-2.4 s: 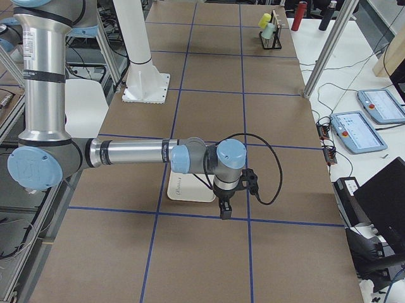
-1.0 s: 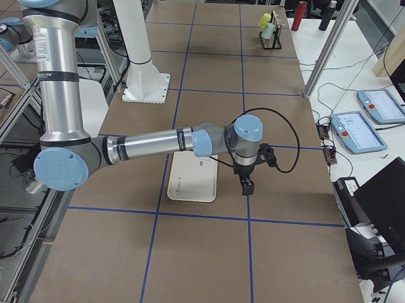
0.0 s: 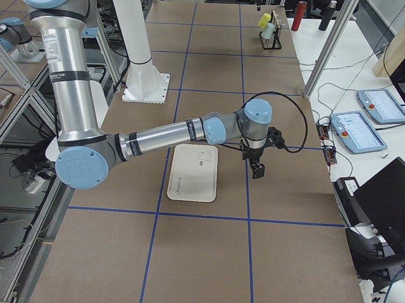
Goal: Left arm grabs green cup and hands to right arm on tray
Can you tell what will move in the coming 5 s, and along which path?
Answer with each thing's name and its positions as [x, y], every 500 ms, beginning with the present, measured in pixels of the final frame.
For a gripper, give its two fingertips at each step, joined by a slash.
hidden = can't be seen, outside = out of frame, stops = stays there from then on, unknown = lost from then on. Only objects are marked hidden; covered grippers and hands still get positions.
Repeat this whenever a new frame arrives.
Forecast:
pale green cup: [268, 31] [268, 31] [268, 31] [268, 31] [268, 31] [268, 31] [268, 31] [269, 28] [271, 25] [271, 21] [269, 15]
robot's left gripper: [260, 11]/[260, 15] [267, 19]/[267, 25] [267, 23]/[267, 30] [266, 25]/[266, 32] [267, 26]/[266, 32] [267, 27]/[267, 32] [267, 27]/[267, 32] [268, 26]/[268, 31] [269, 22]/[269, 26] [269, 16]/[269, 20] [267, 9]/[268, 12]

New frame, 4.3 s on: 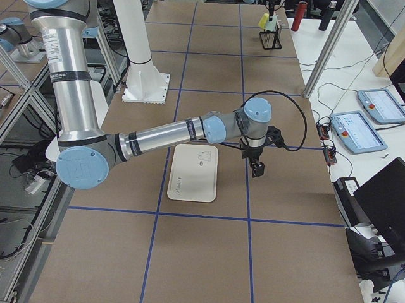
pale green cup: [271, 23] [270, 16] [269, 11] [268, 13] [261, 16] [252, 20] [243, 23] [236, 24] [230, 23] [222, 23] [216, 22]
robot's left gripper: [269, 18]/[269, 22] [267, 12]/[268, 15] [267, 7]/[268, 9] [265, 9]/[267, 11] [258, 14]/[261, 14] [249, 16]/[253, 16] [240, 21]/[245, 19] [231, 22]/[236, 19] [225, 20]/[229, 16] [219, 20]/[222, 15] [213, 20]/[215, 13]
robot's right gripper: [244, 159]/[254, 176] [244, 159]/[254, 176] [246, 154]/[255, 171] [248, 133]/[253, 151] [252, 107]/[254, 125] [248, 84]/[249, 103] [240, 65]/[240, 84] [229, 49]/[228, 68] [218, 40]/[217, 56] [215, 35]/[213, 50] [212, 28]/[209, 41]

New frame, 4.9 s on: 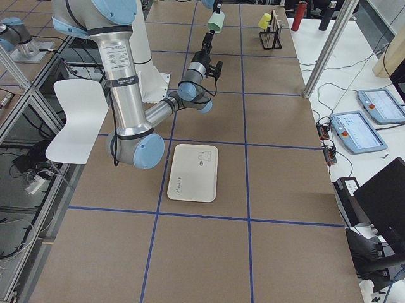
pale green cup: [216, 22] [216, 22] [215, 22] [214, 22] [213, 22] [213, 22] [213, 22] [213, 22] [214, 23] [219, 29] [228, 41]
robot's right gripper: [212, 29]/[210, 43] [212, 23]/[208, 36] [215, 16]/[212, 30] [217, 13]/[214, 27] [218, 12]/[214, 25] [218, 14]/[215, 22] [217, 15]/[216, 21] [216, 18]/[216, 19] [216, 18]/[216, 19] [217, 21]/[217, 22] [226, 32]/[226, 33]

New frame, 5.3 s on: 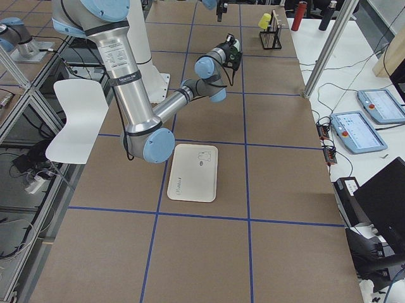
pale green cup: [233, 48] [242, 63] [249, 78] [246, 94] [243, 110] [236, 124] [220, 133] [206, 142] [202, 151] [199, 158] [198, 161]
robot's left gripper: [218, 22]/[223, 13] [230, 21]/[234, 16] [239, 16]/[240, 13] [244, 8]/[243, 9] [242, 1]/[238, 7] outside/[229, 2] outside stops
robot's right gripper: [234, 41]/[234, 42] [244, 59]/[243, 59] [254, 74]/[254, 74] [261, 90]/[261, 91] [254, 107]/[254, 108] [234, 118]/[234, 118] [218, 127]/[219, 128] [205, 137]/[205, 137] [200, 145]/[200, 146] [199, 154]/[199, 154] [199, 155]/[199, 158]

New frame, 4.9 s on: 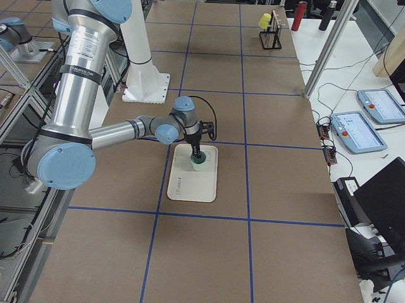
robot's right gripper: [199, 156]/[199, 157] [200, 147]/[201, 159] [213, 140]/[215, 155] [224, 145]/[228, 160] [225, 180]/[232, 199] [219, 201]/[223, 224] [220, 206]/[224, 229] stops

